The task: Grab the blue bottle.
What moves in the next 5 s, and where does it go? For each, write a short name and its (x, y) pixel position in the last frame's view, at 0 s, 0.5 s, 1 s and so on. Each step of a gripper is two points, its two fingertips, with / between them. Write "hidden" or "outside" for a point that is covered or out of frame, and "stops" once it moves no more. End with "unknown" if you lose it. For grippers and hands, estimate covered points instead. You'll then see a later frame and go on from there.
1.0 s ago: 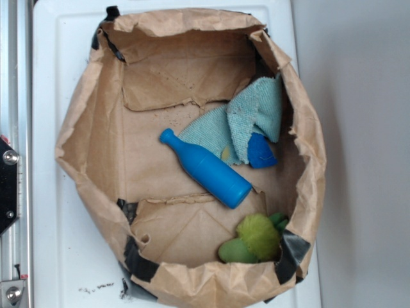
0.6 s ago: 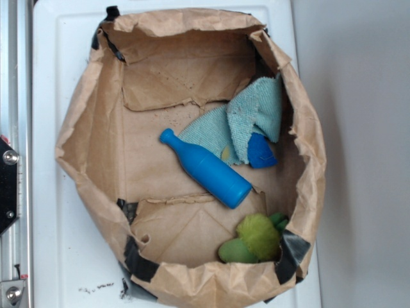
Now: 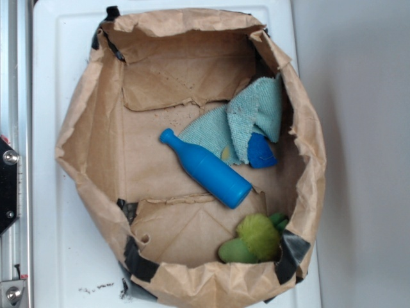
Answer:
black robot gripper: outside outside (83, 263)/(109, 159) (189, 280)/(240, 181) (204, 219)/(272, 125) (168, 189)/(238, 104) (159, 178)/(227, 98) (159, 178)/(227, 98) (164, 181)/(224, 109) (170, 185)/(220, 123) (176, 190)/(216, 137)

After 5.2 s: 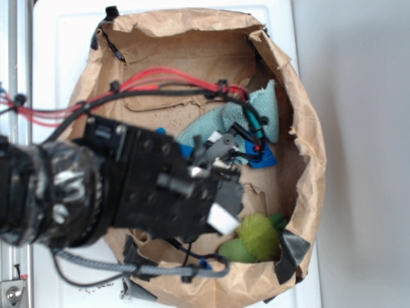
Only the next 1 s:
blue plastic bottle: (202, 170) (195, 173) (201, 140)
black robot gripper: (178, 191)/(214, 142) (180, 185)/(204, 149) (188, 159)/(211, 118)

